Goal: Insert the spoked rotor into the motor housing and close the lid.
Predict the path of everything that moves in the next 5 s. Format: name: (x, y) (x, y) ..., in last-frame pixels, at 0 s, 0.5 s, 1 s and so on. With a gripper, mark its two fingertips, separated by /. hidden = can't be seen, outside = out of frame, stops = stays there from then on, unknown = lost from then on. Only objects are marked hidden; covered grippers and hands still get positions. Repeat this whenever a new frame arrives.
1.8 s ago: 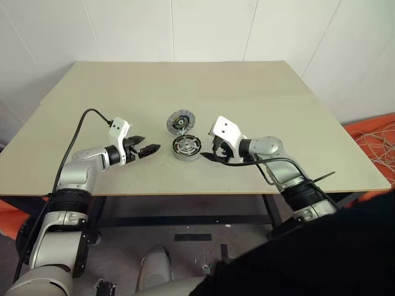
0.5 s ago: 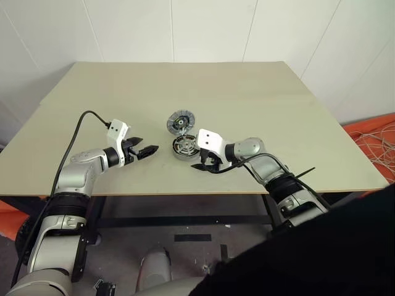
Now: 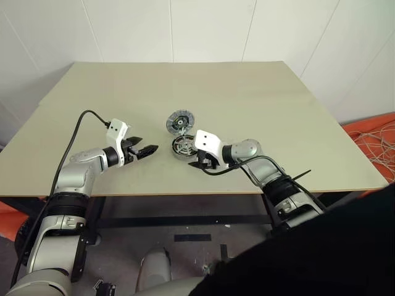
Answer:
round grey motor lid: (180, 122) (184, 122) (197, 122) (201, 123) (200, 123) (200, 123) (204, 122) (206, 123) stops
left gripper: (158, 146)/(143, 139) (159, 147)/(143, 139) (158, 146)/(142, 139) (158, 146)/(142, 138) (157, 147)/(141, 139) (157, 147)/(141, 140) (158, 147)/(142, 140) (160, 148)/(144, 140) (161, 148)/(145, 141) (160, 148)/(145, 141) (162, 151)/(147, 145)
right gripper: (188, 163)/(197, 146) (188, 160)/(197, 145) (186, 154)/(194, 141) (179, 150)/(186, 136) (175, 147)/(180, 137) (170, 144)/(175, 140) (178, 148)/(183, 141) (198, 150)/(201, 138) (198, 154)/(205, 138) (193, 159)/(203, 140) (194, 158)/(203, 140)

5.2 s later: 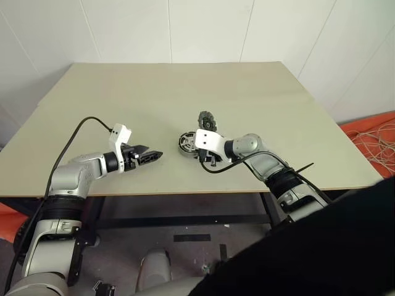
round motor housing with spoked rotor: (193, 145) (194, 142) (191, 145) (185, 149) stops
round grey motor lid: (207, 123) (213, 129) (210, 132) (203, 134) (202, 134) (203, 134) (202, 134) (202, 134) (202, 134) (192, 137) (184, 143)
left gripper: (163, 153)/(149, 147) (165, 151)/(158, 149) (164, 153)/(160, 152) (163, 155)/(158, 154) (164, 155)/(159, 154) (165, 155)/(160, 154) (165, 153)/(155, 150) (161, 150)/(149, 148) (163, 150)/(151, 147) (162, 150)/(151, 147) (164, 147)/(152, 142)
right gripper: (194, 157)/(203, 139) (193, 155)/(203, 137) (186, 157)/(196, 140) (177, 162)/(185, 146) (194, 133)/(200, 123) (224, 82)/(227, 80) (197, 119)/(201, 117) (204, 112)/(207, 110) (212, 129)/(215, 127) (198, 139)/(201, 137) (188, 141)/(190, 140)

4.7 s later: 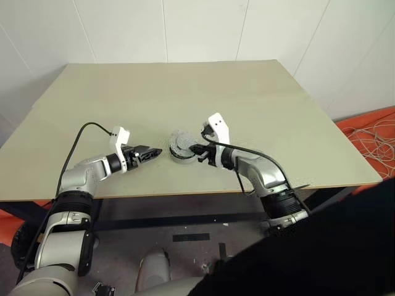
left gripper: (162, 150)/(151, 147) (165, 146)/(153, 139) (167, 141)/(155, 132) (165, 142)/(154, 131) (164, 143)/(152, 131) (162, 142)/(150, 131) (162, 142)/(149, 131) (161, 140)/(149, 128) (162, 138)/(150, 125) stops
right gripper: (189, 147)/(191, 146) (187, 138)/(190, 136) (185, 128)/(188, 126) (184, 136)/(188, 134) (185, 142)/(188, 140) (185, 144)/(191, 141) (182, 140)/(196, 133) (177, 143)/(193, 133) (176, 148)/(191, 136) (181, 148)/(194, 137) (177, 150)/(191, 137)

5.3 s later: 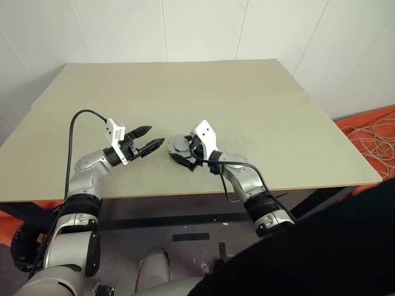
left gripper: (165, 139)/(152, 126) (164, 140)/(152, 128) (164, 141)/(151, 129) (163, 140)/(151, 129) (163, 140)/(150, 128) (163, 140)/(150, 128) (163, 142)/(150, 130) (165, 142)/(151, 134) (170, 139)/(158, 137) (171, 126)/(164, 126) (177, 128)/(171, 128)
right gripper: (169, 154)/(185, 137) (169, 150)/(185, 134) (173, 148)/(185, 135) (175, 149)/(187, 136) (176, 150)/(188, 137) (176, 153)/(186, 138) (175, 151)/(186, 136) (176, 151)/(187, 136) (178, 149)/(189, 137) stops

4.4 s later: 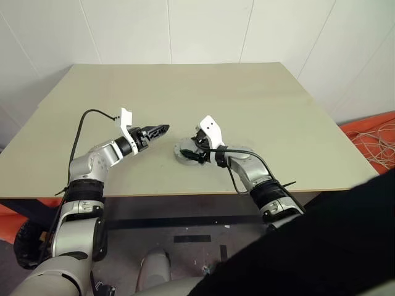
left gripper: (170, 125)/(163, 126) (175, 127)/(170, 127) (181, 129)/(177, 129) (185, 138)/(181, 137) (183, 145)/(181, 144) stops

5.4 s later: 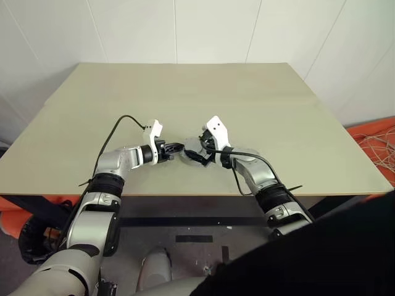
right gripper: (184, 150)/(198, 136) (185, 146)/(200, 133) (192, 133)/(208, 127) (198, 127)/(212, 125) (200, 137)/(208, 136) (202, 147)/(204, 146) (193, 144)/(196, 142) (185, 141)/(187, 139) (187, 141)/(189, 139) (190, 142)/(192, 140) (191, 140)/(194, 139)

